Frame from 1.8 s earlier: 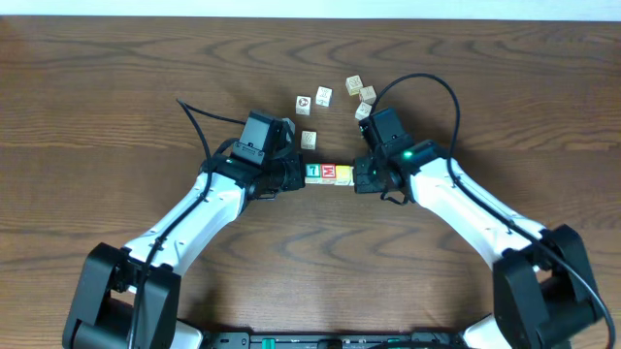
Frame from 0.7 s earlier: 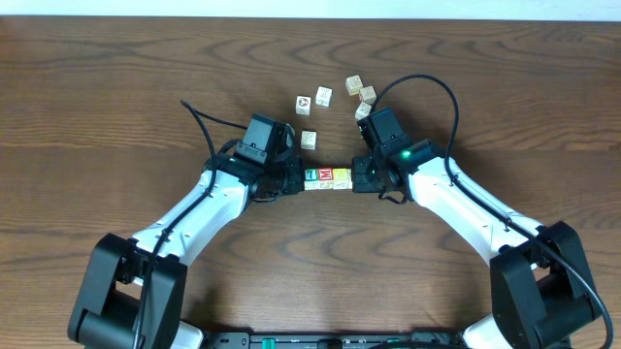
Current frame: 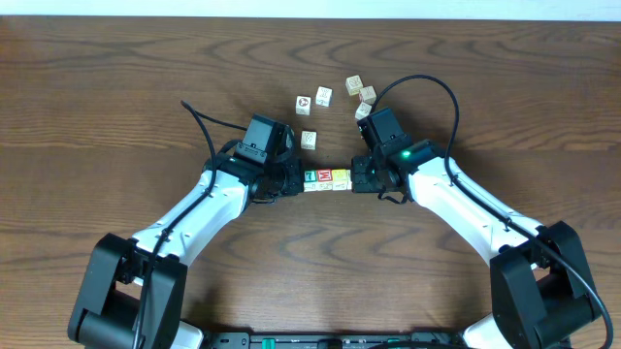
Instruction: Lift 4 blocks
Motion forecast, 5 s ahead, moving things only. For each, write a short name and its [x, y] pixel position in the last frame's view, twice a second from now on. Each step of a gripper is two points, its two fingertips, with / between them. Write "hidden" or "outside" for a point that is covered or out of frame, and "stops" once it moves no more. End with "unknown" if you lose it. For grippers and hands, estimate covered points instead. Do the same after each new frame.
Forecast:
green letter block: [310, 180] [310, 182] [310, 184] [310, 190] [312, 194] [312, 198] [311, 203] [315, 206] stops
red letter block: [325, 179] [325, 181] [325, 183] [325, 188] [325, 191] [325, 195] [325, 201] [330, 205] [332, 206] stops
yellow letter block: [340, 179] [340, 180] [339, 182] [339, 186] [339, 188] [339, 192] [339, 201] [344, 205] [347, 206] stops
white picture block: [354, 179] [354, 180] [353, 181] [353, 184] [353, 185] [353, 189] [353, 200] [359, 205] hidden hidden hidden
robot's left gripper: [304, 180]/[305, 180] [304, 182]/[305, 181] [304, 184]/[305, 183] [304, 190]/[305, 190] [306, 200]/[308, 199] [306, 200]/[308, 199] [305, 205]/[306, 205] [308, 208]/[310, 208] stops
robot's right gripper: [362, 178]/[362, 178] [362, 178]/[362, 178] [362, 179]/[362, 179] [362, 182]/[362, 182] [360, 179]/[360, 179] [363, 186]/[363, 186] [362, 197]/[362, 197] [368, 203]/[368, 203] [370, 202]/[370, 202] [374, 207]/[374, 207] [377, 205]/[377, 205]

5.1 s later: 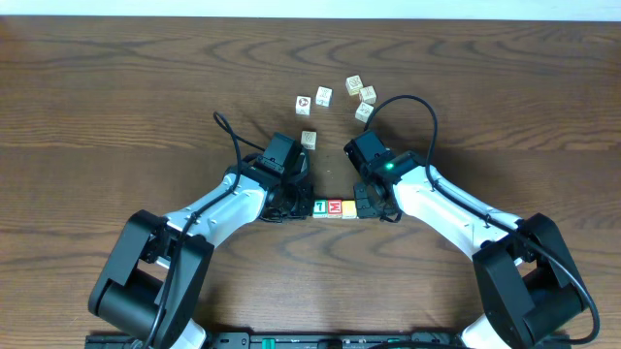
robot's left gripper: [310, 209]/[311, 209] [291, 178]/[293, 178] [215, 124]/[234, 119] [189, 118]/[221, 111] [193, 120]/[224, 113] [201, 101]/[234, 104] [198, 93]/[243, 109] [182, 158]/[226, 168] [173, 172]/[216, 179] [173, 186]/[214, 190] [178, 196]/[216, 199]
robot's right gripper: [377, 205]/[377, 205] [371, 176]/[371, 176] [372, 124]/[404, 122] [368, 126]/[412, 123] stops

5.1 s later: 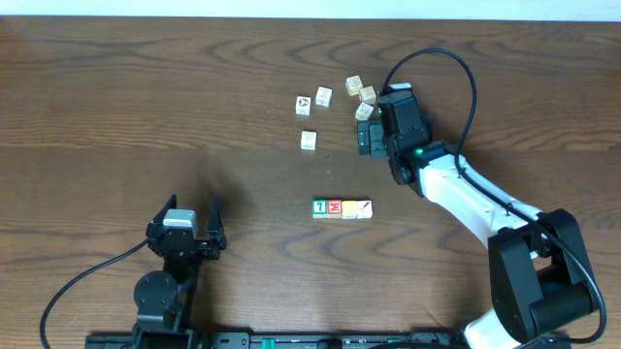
robot's right gripper: [368, 127]/[412, 124] [368, 127]/[412, 124] [368, 127]/[412, 124] [371, 123]/[418, 120] [427, 148]/[479, 153] [471, 168]/[527, 175] [465, 189]/[520, 193] [459, 196]/[511, 201] stops

